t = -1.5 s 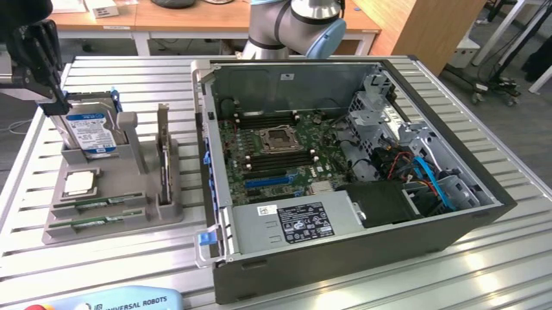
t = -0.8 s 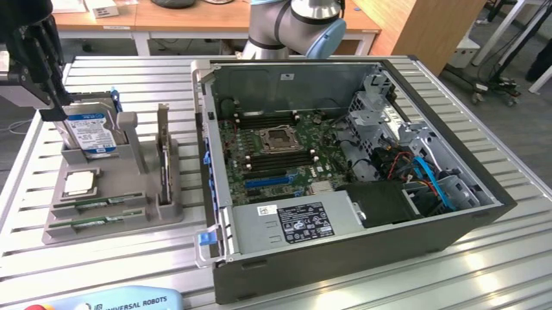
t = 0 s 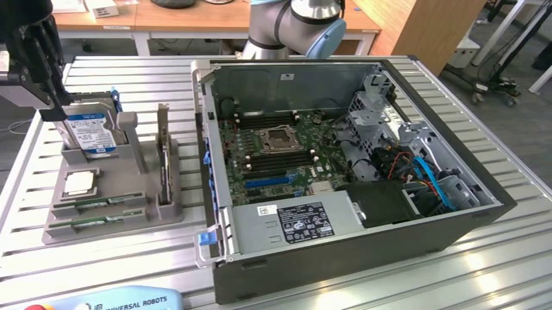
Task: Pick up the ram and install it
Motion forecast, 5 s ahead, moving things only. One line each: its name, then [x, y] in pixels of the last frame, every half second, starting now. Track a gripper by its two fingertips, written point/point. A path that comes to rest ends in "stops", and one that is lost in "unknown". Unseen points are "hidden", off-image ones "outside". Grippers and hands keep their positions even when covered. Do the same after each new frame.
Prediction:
black two-finger robot gripper: [54, 120]/[60, 102] [56, 123]/[62, 106] [58, 127]/[64, 109] [60, 130]/[66, 113] [63, 134]/[68, 117] [65, 138]/[70, 121] [68, 142]/[72, 126] [70, 146]/[74, 130] [70, 149]/[74, 133] [69, 151]/[74, 135] [68, 154]/[73, 138]

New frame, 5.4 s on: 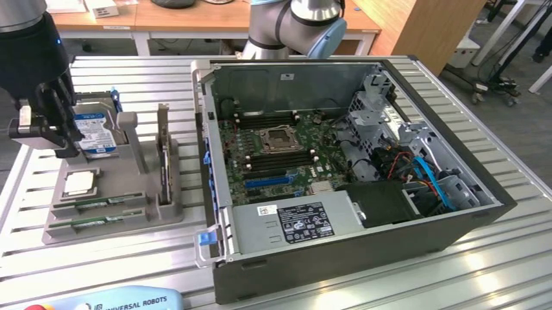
black two-finger robot gripper: [67, 157]/[72, 139] [69, 159]/[74, 142] [70, 160]/[75, 143] [70, 160]/[75, 143] [71, 162]/[76, 145] [72, 164]/[77, 146] stops

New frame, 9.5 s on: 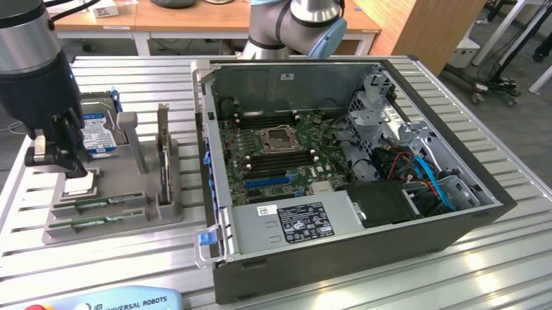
black two-finger robot gripper: [77, 177]/[81, 160] [77, 179]/[82, 162] [78, 180]/[82, 163] [79, 182]/[83, 164] [79, 184]/[83, 166] [79, 186]/[84, 168] [80, 187]/[84, 170] [80, 189]/[85, 172] [81, 191]/[85, 174] stops

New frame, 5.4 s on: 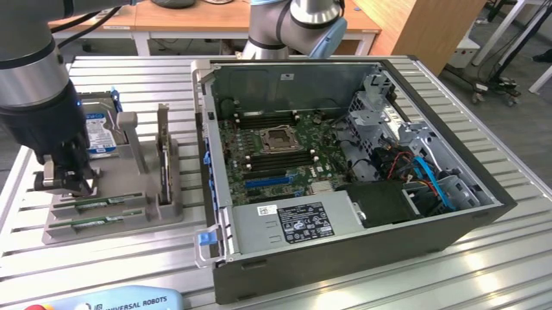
black two-finger robot gripper: [82, 195]/[86, 178] [82, 197]/[86, 179] [82, 198]/[87, 181] [83, 199]/[87, 182] [84, 201]/[88, 184] [84, 203]/[89, 186] [85, 204]/[90, 187] stops

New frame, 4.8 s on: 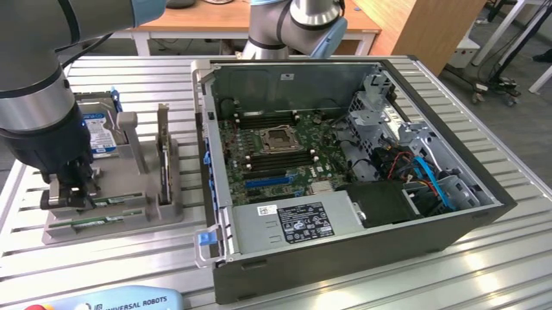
black two-finger robot gripper: [85, 208]/[90, 190] [86, 209]/[90, 191] [87, 211]/[91, 193] [89, 214]/[93, 196] [91, 217]/[95, 200] [93, 220]/[97, 203] stops

